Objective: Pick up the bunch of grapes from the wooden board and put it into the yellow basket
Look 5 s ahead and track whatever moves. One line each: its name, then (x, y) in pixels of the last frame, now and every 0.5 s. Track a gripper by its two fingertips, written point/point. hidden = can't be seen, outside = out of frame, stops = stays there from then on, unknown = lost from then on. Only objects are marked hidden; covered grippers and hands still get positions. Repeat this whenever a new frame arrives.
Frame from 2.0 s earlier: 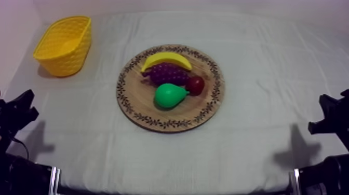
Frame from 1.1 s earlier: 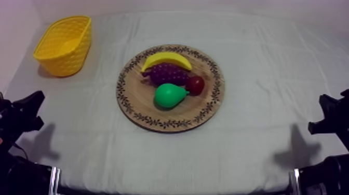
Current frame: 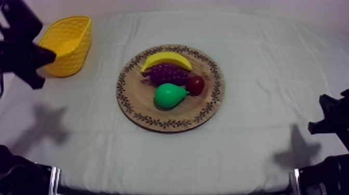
robot's left gripper: (52, 62)/(52, 62) (89, 29)/(89, 29) (143, 31)/(143, 31) (152, 35)/(152, 35) (154, 33)/(160, 45) (153, 33)/(165, 58) (159, 49)/(170, 75) (165, 56)/(175, 82) (166, 62)/(176, 87) (165, 66)/(176, 88) (164, 71)/(174, 88)

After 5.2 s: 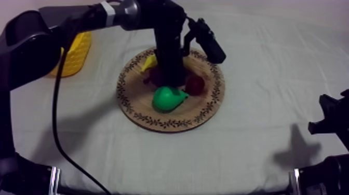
purple bunch of grapes: (167, 76) (165, 40) (137, 22) (100, 11) (61, 15) (52, 27) (61, 41) (71, 45) (74, 45) stops
robot's left gripper: (164, 68)/(175, 85) (161, 32)/(175, 50) (143, 9)/(159, 24) (96, 7)/(113, 14) (53, 14)/(71, 14) (46, 25)/(64, 22) (53, 43)/(71, 41) (47, 42)/(72, 38) (33, 35)/(56, 30) (23, 36)/(31, 35) (21, 63)/(22, 63)

